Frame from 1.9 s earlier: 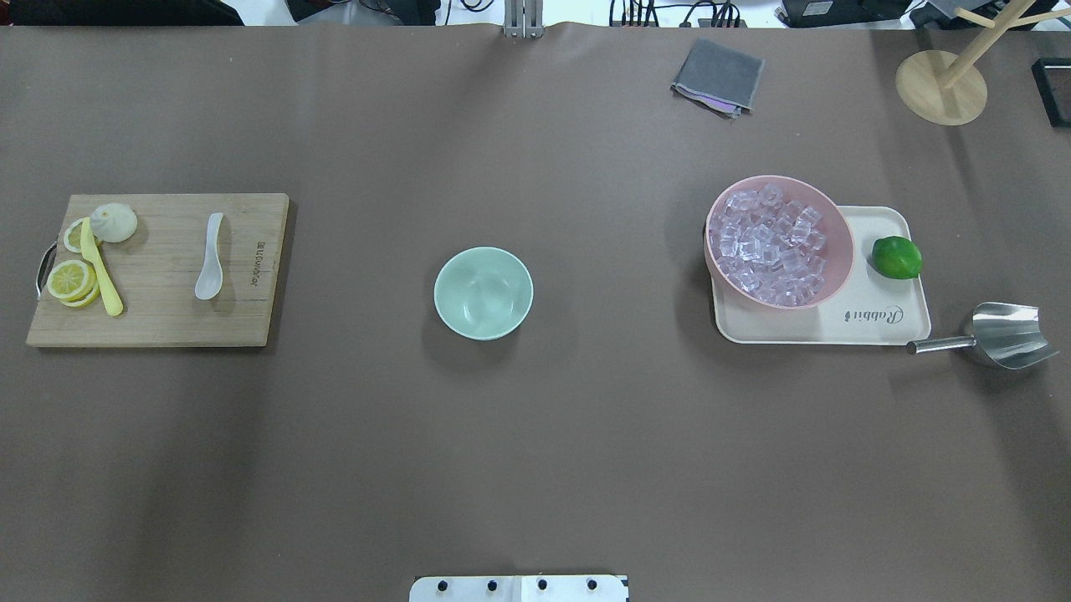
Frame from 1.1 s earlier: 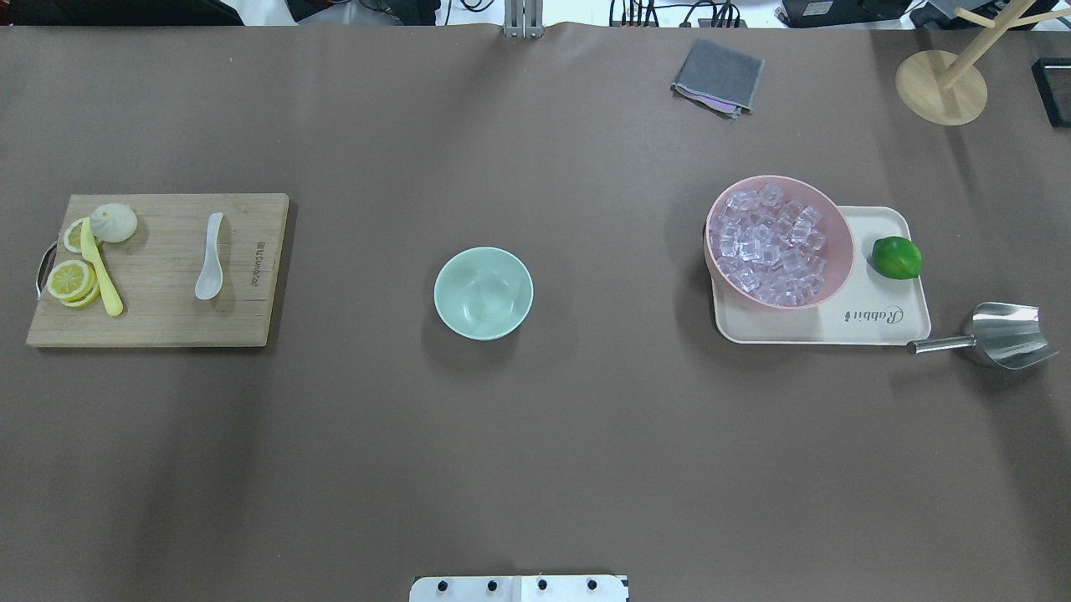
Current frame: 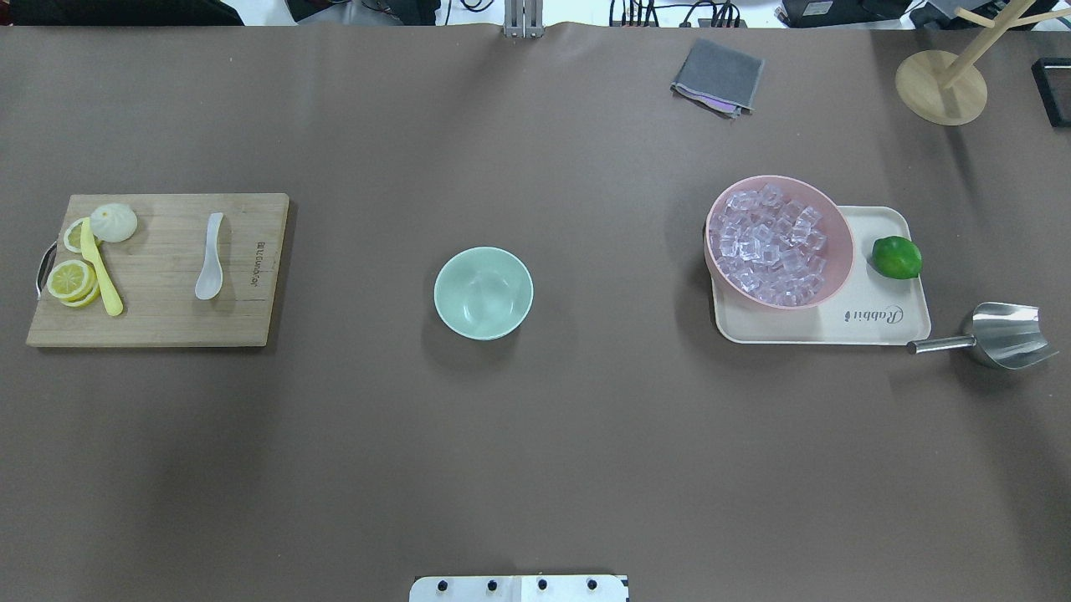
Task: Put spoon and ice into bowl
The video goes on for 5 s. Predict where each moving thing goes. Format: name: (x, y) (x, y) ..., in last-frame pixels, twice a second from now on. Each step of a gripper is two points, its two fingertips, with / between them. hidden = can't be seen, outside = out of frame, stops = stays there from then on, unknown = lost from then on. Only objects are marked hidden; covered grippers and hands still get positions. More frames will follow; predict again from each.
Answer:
robot's left gripper: outside outside outside outside (18, 137)/(79, 146) (111, 163)/(171, 168) (141, 172)/(200, 178) stops
robot's right gripper: outside outside outside outside (906, 159)/(983, 158) (801, 207)/(877, 210) (760, 231)/(825, 238) (755, 234)/(807, 244) (752, 240)/(784, 248) (736, 234)/(761, 240) (730, 233)/(756, 239)

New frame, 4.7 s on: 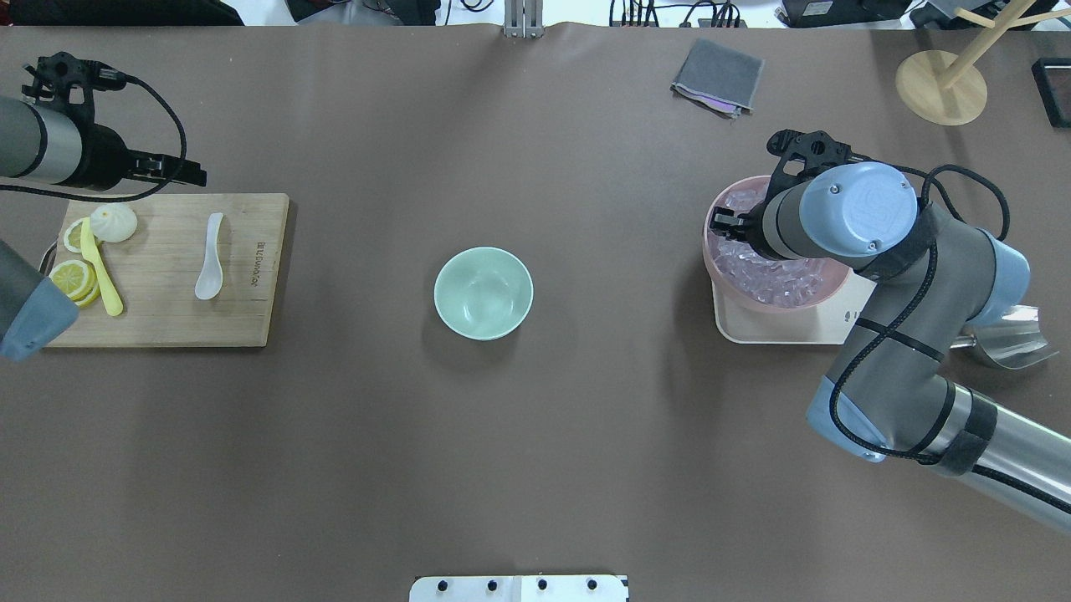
clear ice cube: (728, 244) (728, 244) (728, 244) (728, 244) (728, 244) (728, 244) (728, 244) (716, 237) (684, 226) hidden hidden
robot's right gripper: (731, 232)/(757, 239) (731, 234)/(758, 240) (730, 234)/(764, 242) (732, 237)/(761, 244) (732, 239)/(758, 244) (734, 240)/(756, 245) (736, 241)/(757, 245) (724, 233)/(747, 238) (656, 212)/(680, 217) (567, 232)/(591, 236) (493, 282)/(516, 285)

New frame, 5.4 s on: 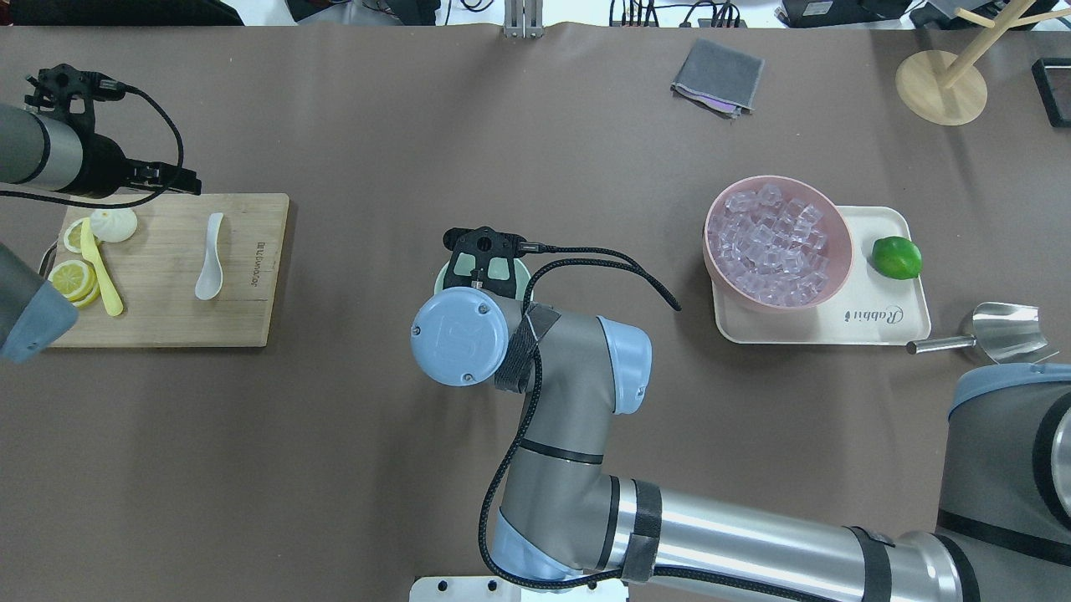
white ceramic spoon: (211, 261) (211, 261) (212, 261) (213, 261) (218, 258) (228, 251) (258, 249) (377, 266) (462, 285) (487, 286) (490, 285)
robot's left gripper: (137, 181)/(195, 187) (135, 185)/(193, 190) (154, 207)/(212, 205) (186, 237)/(237, 234) (200, 241)/(236, 239) (221, 238)/(225, 238) (251, 220)/(256, 220) (380, 238)/(384, 237) (458, 263)/(462, 262) (451, 270)/(481, 259) (401, 250)/(460, 241)
robot's right gripper: (480, 311)/(502, 313) (466, 289)/(519, 295) (503, 195)/(569, 206) (603, 147)/(673, 152) (625, 144)/(695, 148) (625, 144)/(695, 148) (646, 152)/(715, 155) (723, 145)/(792, 141) (784, 138)/(851, 125) (802, 140)/(869, 124) (867, 140)/(932, 121)

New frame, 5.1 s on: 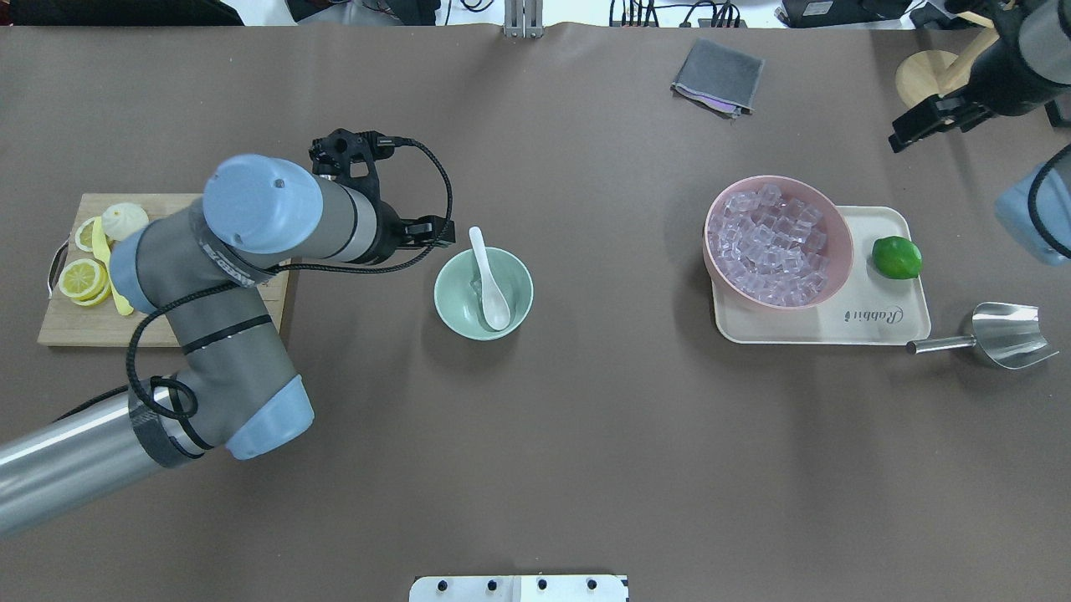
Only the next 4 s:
robot's left gripper: (377, 242)/(438, 237) (230, 193)/(299, 207) outside/(30, 194) outside outside outside outside outside outside
robot's right gripper: (900, 145)/(964, 125) (1062, 217)/outside outside outside outside stops

